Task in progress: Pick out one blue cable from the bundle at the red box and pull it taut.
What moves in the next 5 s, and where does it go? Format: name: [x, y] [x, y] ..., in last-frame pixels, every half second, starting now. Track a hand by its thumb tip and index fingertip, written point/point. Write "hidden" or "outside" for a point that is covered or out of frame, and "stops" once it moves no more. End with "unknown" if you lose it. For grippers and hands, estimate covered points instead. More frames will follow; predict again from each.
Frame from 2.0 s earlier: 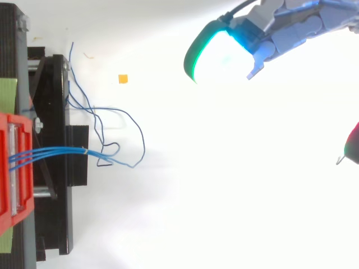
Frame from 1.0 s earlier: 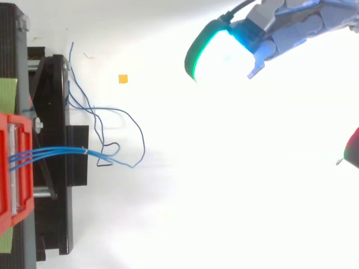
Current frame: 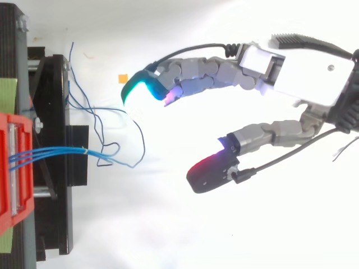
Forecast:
blue cable bundle: [84, 147] [84, 147] [84, 147] [84, 147] [84, 147] [85, 146] [86, 145] [87, 141] [86, 132] [84, 146] [84, 149]
robot hand: [185, 174]/[134, 115] [145, 175]/[101, 126] [125, 182]/[86, 142] [118, 192]/[80, 162] [114, 197]/[79, 175] [113, 195]/[82, 176] [111, 191]/[85, 175] [105, 176]/[85, 174] [102, 160]/[84, 156] [97, 151]/[82, 144] [95, 158]/[75, 146]

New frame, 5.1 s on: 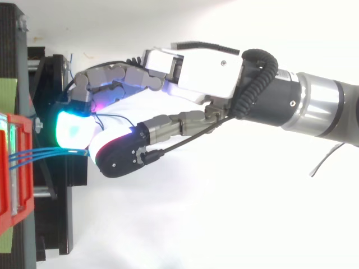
blue cable bundle: [84, 149] [84, 149] [84, 149] [84, 149] [84, 149] [84, 152] [85, 155] [85, 155] [85, 155] [86, 158] [87, 160]
robot hand: [94, 160]/[73, 147] [90, 175]/[70, 161] [92, 180]/[72, 167] [92, 177]/[75, 167] [88, 177]/[76, 167] [88, 182]/[75, 171] [94, 192]/[71, 176] [96, 196]/[72, 174] [90, 191]/[70, 173] [89, 192]/[73, 178] [87, 194]/[75, 182]

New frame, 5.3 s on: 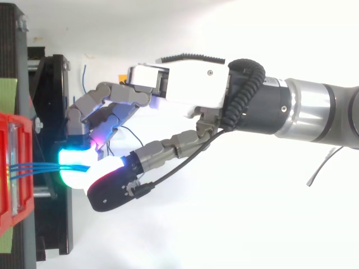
blue cable bundle: [87, 161] [88, 161] [88, 161] [88, 162] [89, 164] [89, 165] [88, 165] [88, 167] [89, 170] [89, 173] [88, 175]
robot hand: [86, 194]/[77, 185] [86, 188]/[77, 184] [85, 181]/[77, 183] [86, 185]/[79, 183] [95, 199]/[81, 182] [94, 197]/[82, 183] [89, 190]/[81, 184] [89, 191]/[82, 185] [94, 202]/[85, 187] [99, 209]/[87, 188] [104, 214]/[89, 189]

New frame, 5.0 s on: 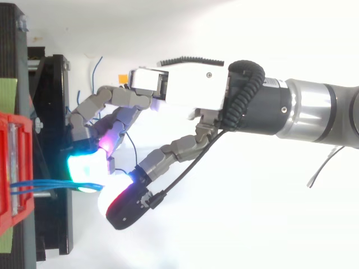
blue cable bundle: [88, 175] [89, 175] [87, 174] [86, 173] [86, 181] [86, 186] [87, 192] [87, 195] [89, 195] stops
robot hand: [104, 214]/[89, 189] [91, 197]/[85, 188] [93, 201]/[82, 187] [88, 209]/[69, 179] [81, 235]/[61, 200] [79, 237]/[65, 212] [80, 232]/[71, 217] [82, 232]/[76, 220] [85, 232]/[76, 220] [94, 230]/[85, 209] [98, 234]/[89, 209]

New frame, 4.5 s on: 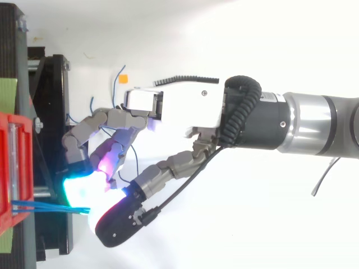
blue cable bundle: [90, 195] [90, 196] [89, 196] [88, 196] [88, 199] [88, 198] [89, 194] [89, 190] [89, 186] [88, 182] [87, 179]
robot hand: [94, 230]/[85, 209] [98, 234]/[89, 209] [97, 229]/[76, 197] [91, 239]/[67, 200] [85, 263]/[66, 229] [83, 253]/[72, 232] [87, 251]/[73, 231] [90, 249]/[74, 231] [93, 245]/[74, 227] [93, 236]/[73, 217] [93, 227]/[71, 208]

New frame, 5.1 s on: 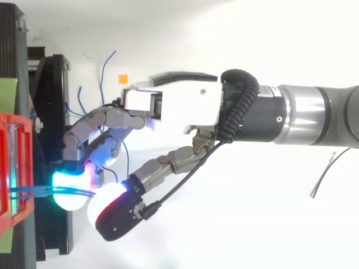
robot hand: [93, 225]/[71, 206] [91, 220]/[74, 207] [90, 217]/[77, 207] [94, 222]/[78, 206] [85, 210]/[77, 205] [90, 214]/[80, 204] [95, 219]/[83, 204] [100, 224]/[86, 203] [96, 220]/[85, 203] [91, 217]/[84, 202] [86, 213]/[84, 202]

